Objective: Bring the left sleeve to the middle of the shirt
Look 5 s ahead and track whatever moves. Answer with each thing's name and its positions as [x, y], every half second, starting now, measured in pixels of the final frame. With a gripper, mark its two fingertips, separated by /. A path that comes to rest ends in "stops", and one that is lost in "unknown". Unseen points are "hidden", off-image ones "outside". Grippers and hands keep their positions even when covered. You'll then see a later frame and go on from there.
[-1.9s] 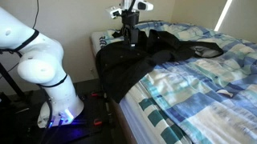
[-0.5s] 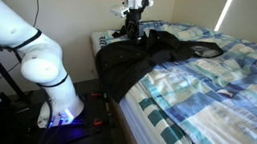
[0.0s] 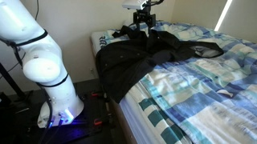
gripper: [150, 34]/[139, 31] [152, 29]/[141, 28] [152, 29]/[141, 28] [147, 21]/[136, 22] [140, 21]/[130, 22] [140, 21]/[130, 22] [135, 22]/[125, 23] [133, 27]/[125, 28] [133, 30]/[126, 31] [131, 30]/[128, 31] [130, 31]/[130, 31]

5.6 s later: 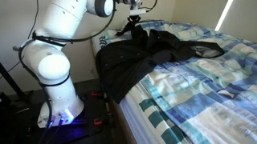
gripper: [134, 27]/[134, 27] [139, 18]/[139, 18] [142, 15]/[142, 15] [143, 21]/[143, 21] [143, 24]/[143, 24] [142, 30]/[142, 30] [143, 30]/[143, 30] [156, 30]/[156, 30] [165, 33]/[165, 33] [166, 41]/[166, 41] [165, 44]/[165, 44]

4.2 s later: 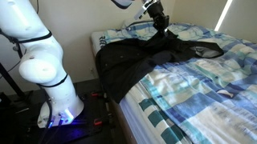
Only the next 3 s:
gripper: [166, 36]/[166, 36] [165, 44]/[165, 44] [165, 44]/[165, 44] [165, 43]/[164, 44] [168, 40]/[161, 42] [163, 28]/[154, 32] [154, 20]/[145, 25]

